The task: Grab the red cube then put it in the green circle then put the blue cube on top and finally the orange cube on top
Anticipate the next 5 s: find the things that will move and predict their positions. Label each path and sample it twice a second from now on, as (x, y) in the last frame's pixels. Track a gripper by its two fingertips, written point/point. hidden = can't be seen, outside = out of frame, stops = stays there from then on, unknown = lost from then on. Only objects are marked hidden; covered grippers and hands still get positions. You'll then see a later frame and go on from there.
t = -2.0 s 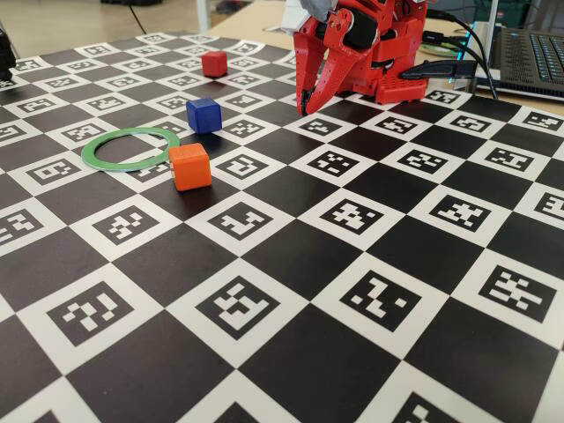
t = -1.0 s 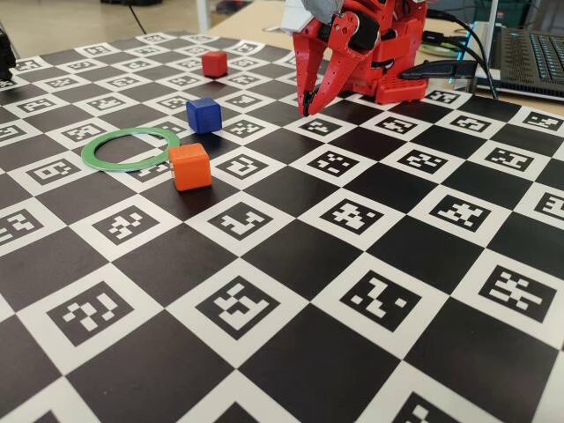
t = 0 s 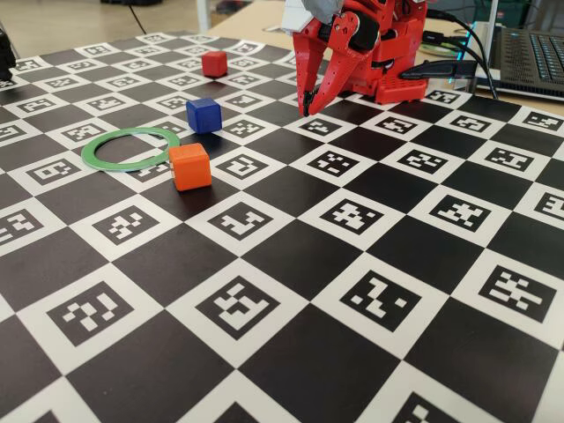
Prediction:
red robot gripper: (310, 114)/(303, 115) (307, 103)/(300, 104) (292, 63)/(288, 63) outside outside outside outside (173, 51)/(221, 46) (183, 71)/(227, 63) (185, 74)/(224, 67) (183, 68)/(215, 59)

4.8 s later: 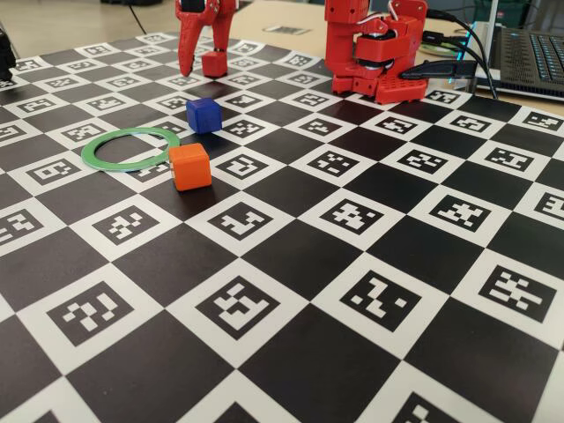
red cube: (214, 64) (200, 45) (186, 25) (172, 5) hidden (139, 59) (134, 100) (136, 117) (138, 134) stops
red robot gripper: (187, 75)/(220, 67) (177, 56)/(208, 48) (166, 38)/(195, 29) (156, 19)/(182, 11) (125, 24)/(159, 18) (118, 78)/(159, 68) (115, 119)/(155, 107) (117, 136)/(157, 123) (120, 153)/(159, 138) (100, 151)/(164, 133) (89, 84)/(163, 70)

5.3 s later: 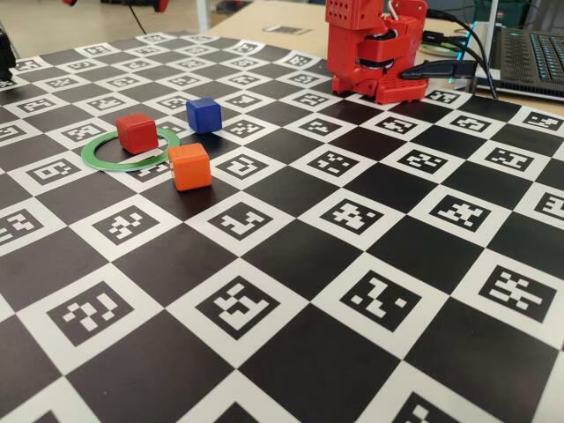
blue cube: (204, 115) (204, 115) (204, 115) (204, 115) (204, 115) (205, 115) (208, 115) (207, 102) (186, 69) (151, 55) (127, 72)
red robot gripper: (86, 18)/(161, 11) (136, 33)/(206, 30) (167, 108)/(227, 98) (164, 116)/(227, 107) (162, 119)/(229, 112) (165, 119)/(227, 114) (181, 119)/(226, 113) (186, 107)/(223, 99) (164, 75)/(202, 65) (128, 61)/(168, 51) (101, 78)/(144, 71)

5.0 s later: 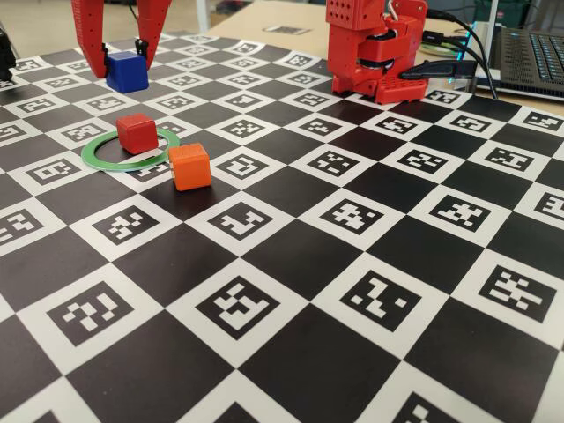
blue cube: (127, 72) (130, 94) (130, 98) (131, 102) stops
red robot gripper: (101, 78)/(144, 71) (104, 100)/(147, 93) (91, 80)/(153, 75) (78, 60)/(158, 57) (85, 33)/(177, 36) (122, 64)/(211, 61) (143, 155)/(222, 132) (135, 176)/(217, 154) (120, 173)/(214, 161) (127, 173)/(214, 163) (167, 170)/(214, 160)

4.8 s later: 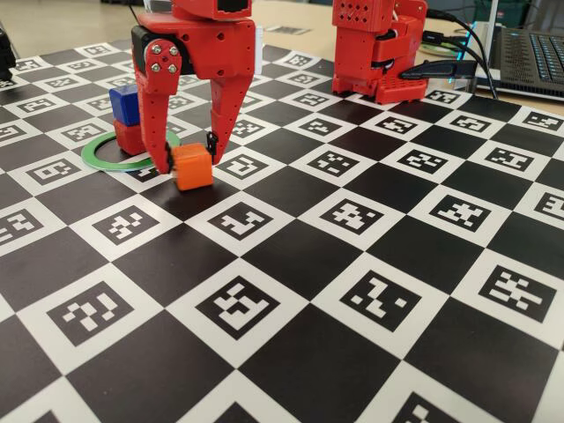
orange cube: (192, 167) (196, 157) (150, 78) (129, 45) (111, 32) (117, 51) (123, 69) stops
red robot gripper: (165, 173)/(213, 164) (170, 165)/(216, 154) (122, 85)/(172, 77) (101, 50)/(149, 44) (85, 36)/(132, 33) (87, 57)/(139, 51) (89, 79)/(145, 69) outside outside (217, 41)/(217, 38) (267, 88)/(265, 86)

